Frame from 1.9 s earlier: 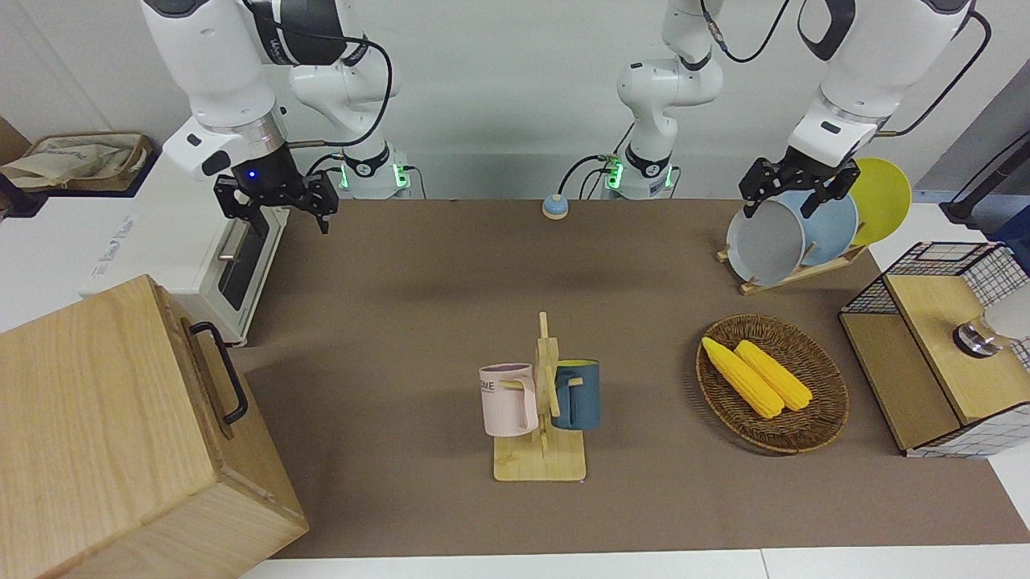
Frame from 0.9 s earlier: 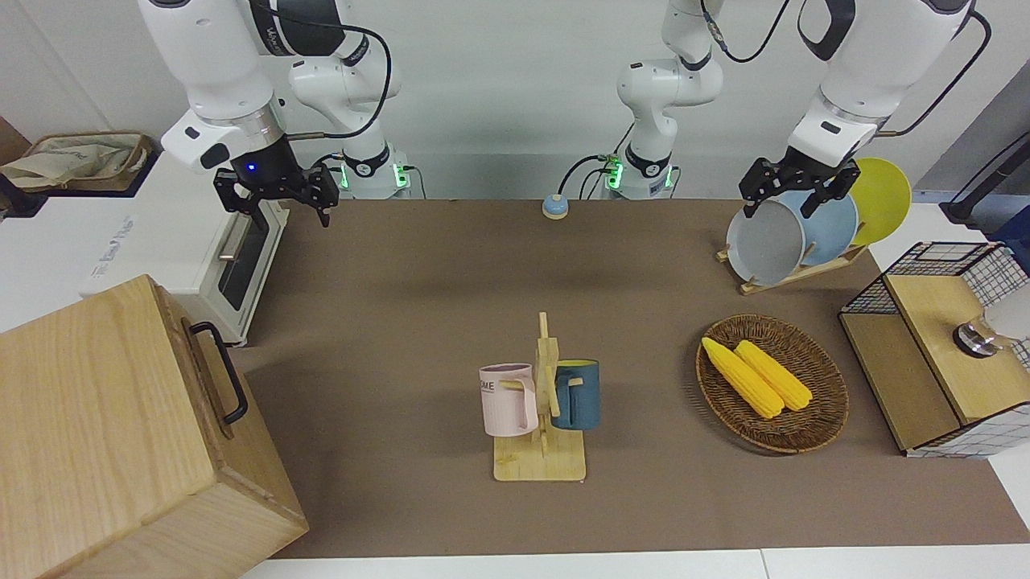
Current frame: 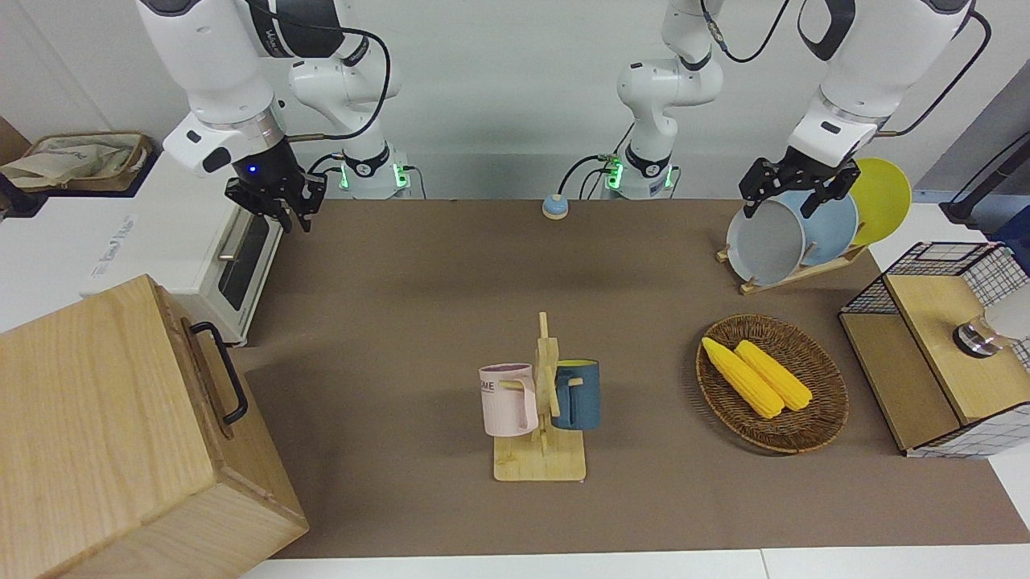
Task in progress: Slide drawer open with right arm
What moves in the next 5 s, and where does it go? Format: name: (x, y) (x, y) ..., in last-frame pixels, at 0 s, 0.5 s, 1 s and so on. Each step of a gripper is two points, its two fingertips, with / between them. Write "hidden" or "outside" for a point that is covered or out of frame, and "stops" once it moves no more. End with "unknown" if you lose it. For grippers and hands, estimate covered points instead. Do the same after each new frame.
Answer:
robot's right gripper: (290, 229)/(310, 227) (300, 229)/(301, 229) (298, 231)/(305, 230) (275, 230)/(319, 228) (263, 223)/(324, 224) (261, 223)/(323, 225) (261, 227)/(323, 231) (277, 234)/(337, 244) (284, 280)/(333, 292) (283, 315)/(322, 329) (264, 346)/(298, 366)

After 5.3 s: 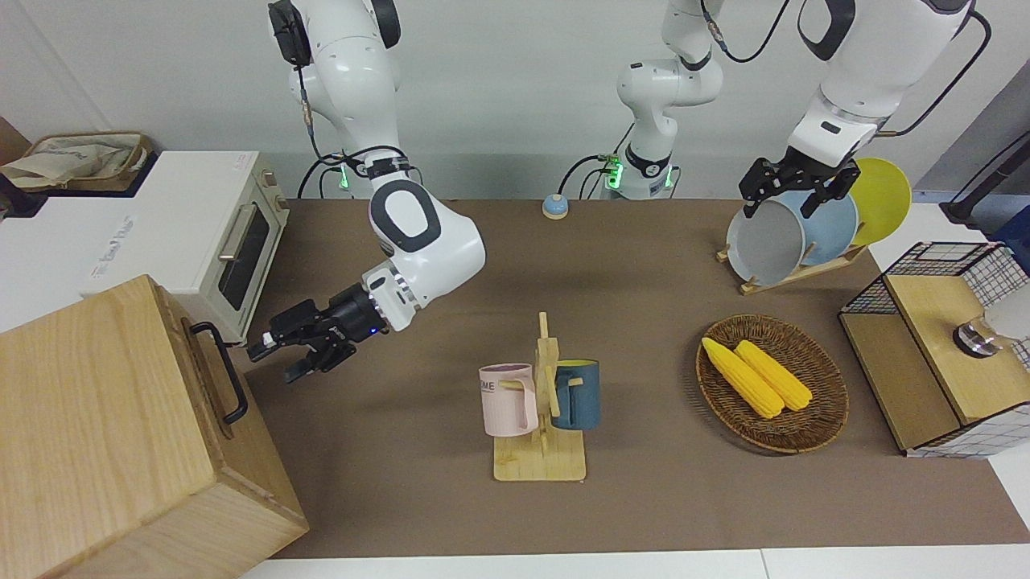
wooden drawer with black handle: (124, 436) (124, 436) (124, 436) (126, 435) (128, 435) (148, 424) (188, 404) (231, 382) (254, 371) (276, 361) (288, 355)
small green packet: hidden hidden hidden hidden hidden hidden (229, 362) (275, 340) (299, 329) (322, 317) (334, 312)
robot's right gripper: (252, 356)/(284, 377) (225, 368)/(255, 388) (209, 373)/(238, 393) (212, 386)/(221, 392) (213, 387)/(220, 391) (236, 377)/(242, 381) (279, 355)/(284, 360) (330, 330)/(334, 335) (360, 314)/(363, 319) (382, 303)/(385, 309) (391, 299)/(393, 304)

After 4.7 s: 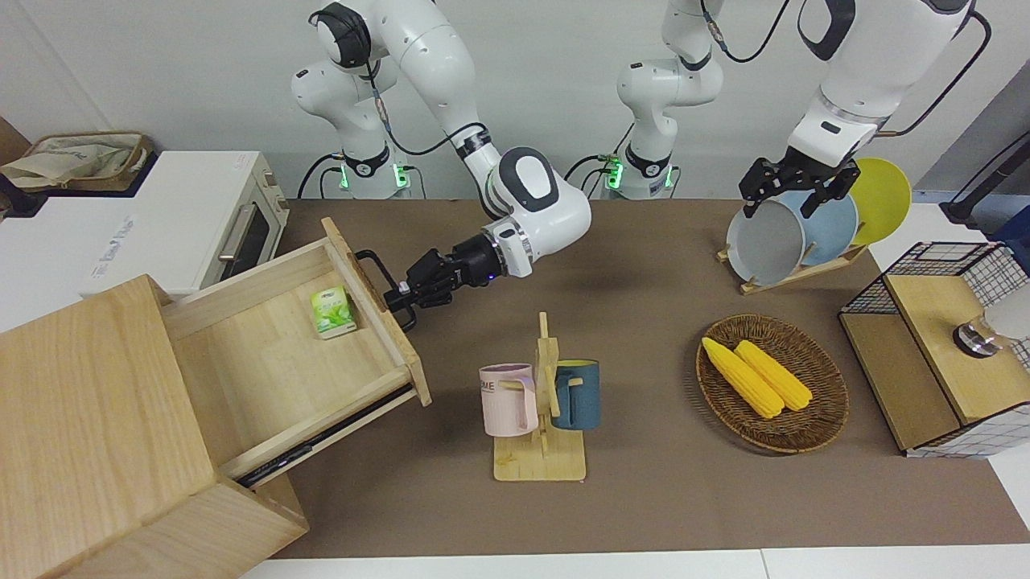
robot's right gripper: (387, 301)/(389, 306) (391, 299)/(393, 304) (397, 288)/(404, 307) (402, 282)/(411, 308) (426, 267)/(435, 296) (441, 253)/(466, 280) (412, 242)/(459, 261) (359, 231)/(418, 240) (288, 230)/(350, 230) (255, 246)/(316, 243) (252, 248)/(311, 243)

